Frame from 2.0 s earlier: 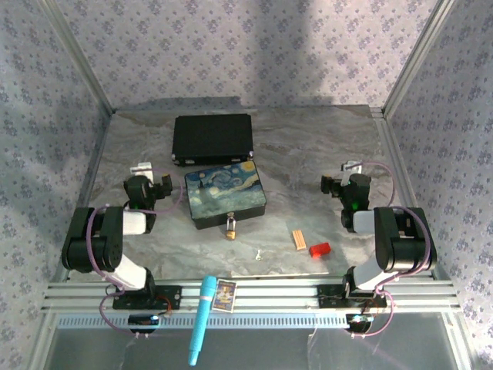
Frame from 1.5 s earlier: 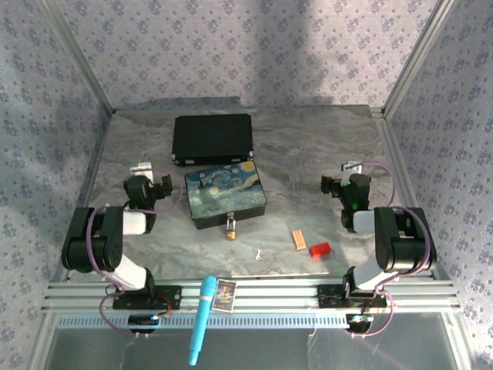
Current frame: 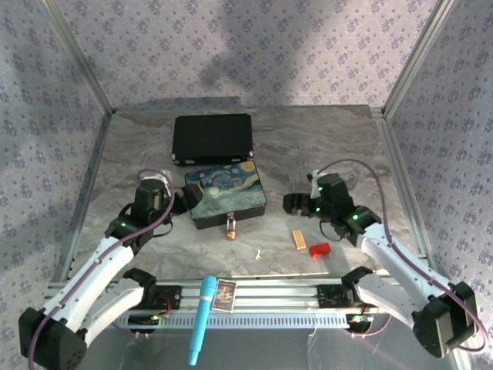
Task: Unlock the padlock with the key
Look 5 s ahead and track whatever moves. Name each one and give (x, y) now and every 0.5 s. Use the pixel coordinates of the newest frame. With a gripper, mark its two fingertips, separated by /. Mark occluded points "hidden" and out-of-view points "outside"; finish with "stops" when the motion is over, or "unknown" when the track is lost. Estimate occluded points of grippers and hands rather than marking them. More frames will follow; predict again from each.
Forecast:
small silver key: (258, 255) (258, 255) hidden hidden hidden (256, 232) (248, 229) (248, 225) (247, 222) (243, 205) (241, 200)
robot's left gripper: (179, 201)/(198, 190) (199, 220)/(217, 212) (199, 223)/(216, 215) (198, 224)/(215, 216) (202, 222)/(217, 214) (225, 216)/(236, 213) (239, 217)/(247, 216) (244, 217)/(247, 216) (245, 216)/(245, 216) (239, 200)/(239, 199) (240, 189)/(240, 189)
robot's right gripper: (287, 199)/(309, 199) (262, 246)/(276, 242) (252, 255)/(263, 252) (257, 259)/(264, 257) (267, 254)/(267, 254) (260, 236)/(260, 236) (250, 234)/(250, 234) (249, 230)/(250, 230) (249, 227)/(249, 226) (251, 203)/(267, 198) (249, 194)/(252, 192)

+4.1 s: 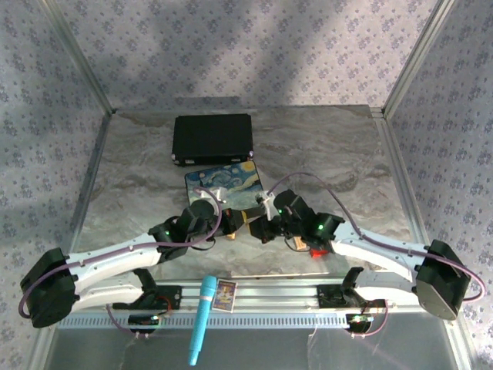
small silver key: (247, 222) (242, 201) (241, 199) (240, 197) (241, 198) (248, 203) (257, 207) (260, 211) (259, 215) (254, 225) (250, 234)
robot's left gripper: (245, 216)/(245, 216) (239, 196)/(239, 196) (240, 189)/(240, 189) (237, 189)/(237, 189) (237, 190)/(238, 190) (230, 194)/(235, 191) (226, 214)/(240, 213) (218, 228)/(232, 229) (224, 231)/(235, 231) (231, 231)/(236, 230) (233, 228)/(233, 228)
robot's right gripper: (248, 226)/(250, 226) (251, 199)/(263, 196) (247, 195)/(250, 193) (244, 198)/(246, 196) (241, 199)/(242, 199) (249, 200)/(250, 200) (261, 209)/(261, 209) (264, 216)/(264, 216) (264, 218)/(265, 218) (264, 221)/(264, 221) (258, 235)/(258, 235)

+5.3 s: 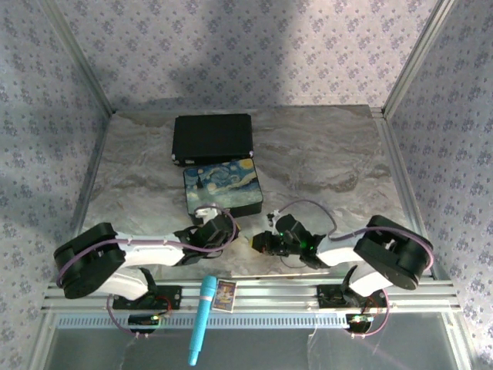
small silver key: (247, 240) (242, 237) (237, 234) (236, 231) (234, 228) (233, 224) (235, 223) (237, 222) (238, 222) stops
brass padlock: (234, 226) (230, 224) (226, 223) (227, 221) (227, 220) (227, 218) (229, 217) (231, 216) (232, 216) (231, 218) (230, 220)
robot's right gripper: (251, 242)/(251, 242) (245, 237)/(245, 237) (241, 238)/(241, 238) (237, 236)/(237, 236) (238, 233)/(238, 233) (236, 225)/(236, 226) (237, 224)/(238, 225) (240, 225)/(240, 225) (240, 221)/(241, 225) (246, 225)/(253, 231) (244, 225)/(267, 218)

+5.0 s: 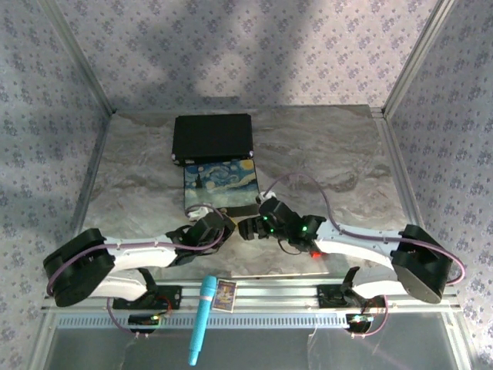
robot's right gripper: (243, 225)/(267, 218) (245, 241)/(257, 227) (242, 237)/(249, 226) (240, 237)/(248, 227) (241, 230)/(249, 221) (240, 231)/(243, 227) (244, 231)/(246, 229) (238, 240)/(255, 222) (246, 237)/(255, 223) (236, 235)/(242, 225) (235, 232)/(237, 229)

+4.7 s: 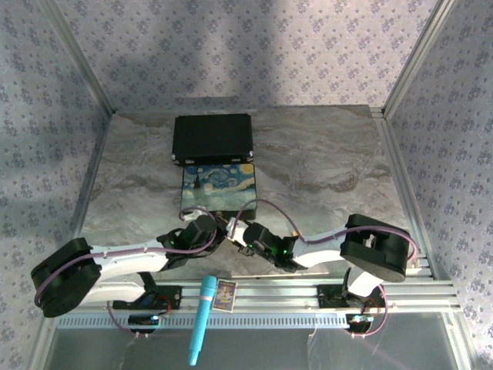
small silver key: hidden hidden (233, 229) (236, 227) (236, 230) (229, 234) (221, 238) (216, 238) hidden hidden hidden
brass padlock: (226, 224) (226, 223) (227, 223) (229, 221) (229, 223) (222, 227) (215, 230) (211, 230) hidden hidden hidden
Starry Night painted box: (219, 192) (218, 191) (219, 191) (219, 190) (219, 190) (215, 192) (211, 193) (204, 193) (203, 190) stops
robot's left gripper: (228, 227)/(229, 227) (227, 226)/(228, 225) (228, 226)/(229, 225) (231, 223)/(231, 223) (229, 225)/(229, 225) (223, 231)/(223, 230) (214, 232)/(215, 231) (209, 231)/(210, 231) (206, 228)/(210, 226) (208, 226)/(213, 224) (204, 229)/(207, 228)
robot's right gripper: (235, 233)/(240, 226) (234, 232)/(236, 230) (237, 232)/(237, 231) (239, 230)/(241, 228) (243, 229)/(252, 223) (246, 226)/(260, 217) (244, 194)/(269, 192) (236, 195)/(251, 194) stops

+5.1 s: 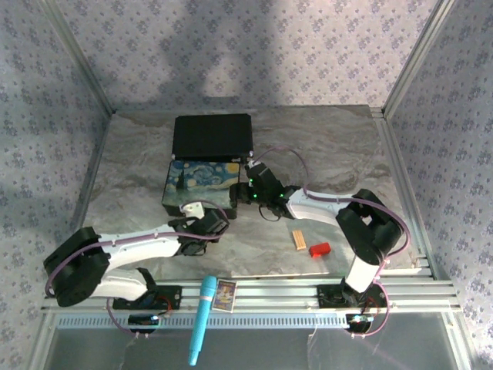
robot's left gripper: (203, 229)/(206, 228) (201, 233)/(208, 231) (205, 234)/(208, 233) (197, 234)/(200, 234) (199, 235)/(205, 235) (201, 233)/(223, 233) (172, 222)/(197, 211) (165, 229)/(187, 214) (165, 234)/(186, 219) stops
robot's right gripper: (234, 192)/(248, 191) (233, 192)/(247, 191) (232, 192)/(246, 191) (231, 192)/(245, 191) (230, 192)/(244, 191) (231, 191)/(251, 191) (245, 195)/(270, 192) (218, 228)/(238, 220) (203, 232)/(219, 225) (204, 234)/(216, 229) (215, 236)/(223, 233)

